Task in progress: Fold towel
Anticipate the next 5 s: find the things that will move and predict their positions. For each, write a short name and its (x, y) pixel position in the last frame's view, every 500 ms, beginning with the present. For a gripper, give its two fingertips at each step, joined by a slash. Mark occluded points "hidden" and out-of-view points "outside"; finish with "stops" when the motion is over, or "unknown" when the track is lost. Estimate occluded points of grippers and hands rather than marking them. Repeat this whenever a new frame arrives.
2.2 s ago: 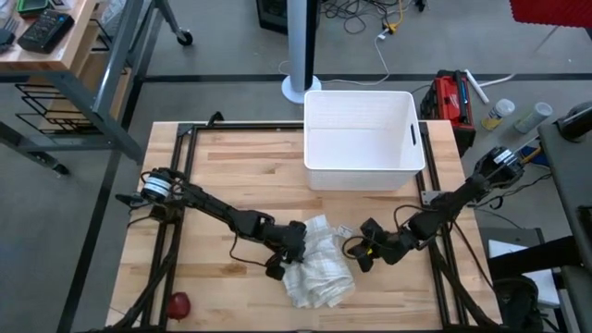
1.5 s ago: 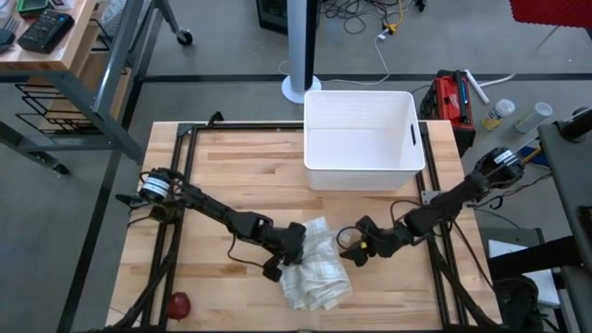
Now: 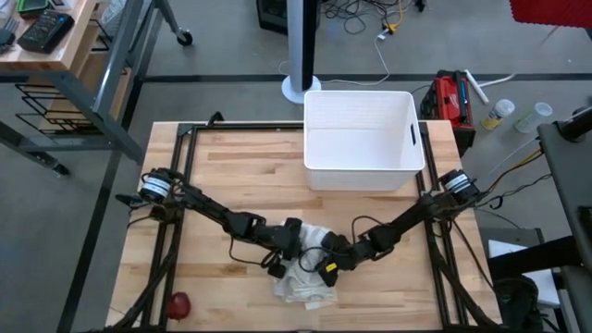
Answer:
stack of folded plaid towels: (306, 265) (303, 259) (299, 254) (299, 253) (301, 256) (301, 257) (306, 253) (314, 252) (315, 253) (317, 255) (318, 259)
robot's left gripper: (304, 255)/(304, 255) (302, 242)/(302, 242) (277, 240)/(277, 242) (276, 244)/(277, 249) (290, 248)/(294, 258) (297, 255)/(297, 256) (292, 245)/(292, 245) (263, 238)/(268, 245) (283, 232)/(287, 238) (292, 246)/(299, 256) (309, 253)/(312, 259)
robot's right gripper: (312, 261)/(314, 258) (301, 260)/(303, 257) (308, 257)/(310, 255) (309, 258)/(310, 255) (309, 259)/(310, 256) (306, 260)/(307, 257) (309, 255)/(310, 252) (327, 255)/(329, 252) stops

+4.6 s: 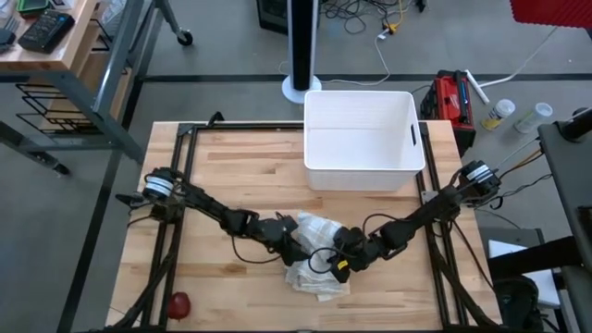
stack of folded plaid towels: (317, 256) (318, 260) (320, 249) (329, 204) (338, 151) (345, 115) (350, 115) (346, 128) (341, 137) (343, 147) (348, 157)
white plastic basket: (363, 141) (363, 141) (363, 141) (363, 141) (363, 141) (363, 141) (363, 141) (362, 141) (357, 142) (355, 146) (353, 151)
robot's left gripper: (300, 250)/(307, 259) (312, 255)/(313, 257) (312, 251)/(312, 252) (313, 203)/(314, 205) (320, 155)/(321, 157) (323, 113)/(324, 115) (336, 114)/(337, 116) (328, 126)/(329, 128) (324, 127)/(325, 129) (317, 126)/(322, 136) (333, 121)/(336, 128)
robot's right gripper: (327, 257)/(329, 254) (326, 259)/(327, 256) (324, 257)/(326, 254) (329, 216)/(331, 212) (338, 169)/(341, 165) (351, 128)/(354, 125) (352, 120)/(355, 118) (354, 132)/(357, 130) (350, 141)/(353, 139) (353, 150)/(355, 148) (359, 161)/(361, 159)

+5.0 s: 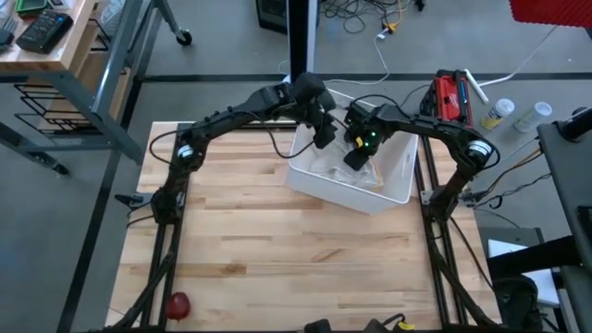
robot's left gripper: (333, 121)/(336, 128) (327, 112)/(331, 119) (325, 126)/(328, 133) (325, 128)/(330, 138) (280, 116)/(285, 128) (276, 149)/(279, 153) (293, 160)/(294, 162) (269, 187)/(269, 187) (263, 186)/(263, 186) (242, 190)/(242, 190) (234, 197)/(234, 197)
robot's right gripper: (359, 161)/(361, 159) (353, 159)/(360, 151) (355, 155)/(364, 146) (373, 145)/(381, 132) (391, 150)/(396, 142) (384, 185)/(384, 184) (386, 200)/(386, 200) (379, 223)/(379, 223) (400, 219)/(400, 219) (417, 194)/(417, 194) (384, 206)/(384, 206)

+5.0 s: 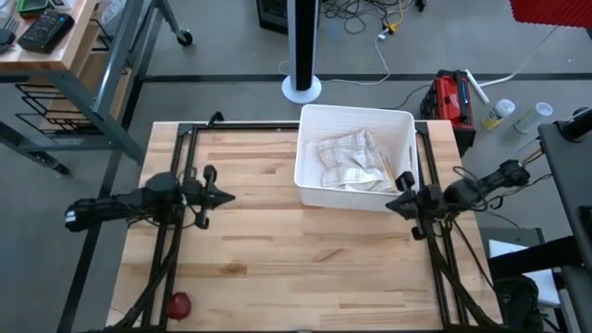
robot's left gripper: (234, 197)/(234, 197) (237, 203)/(237, 203) (241, 206)/(241, 206) (242, 209)/(242, 209) stops

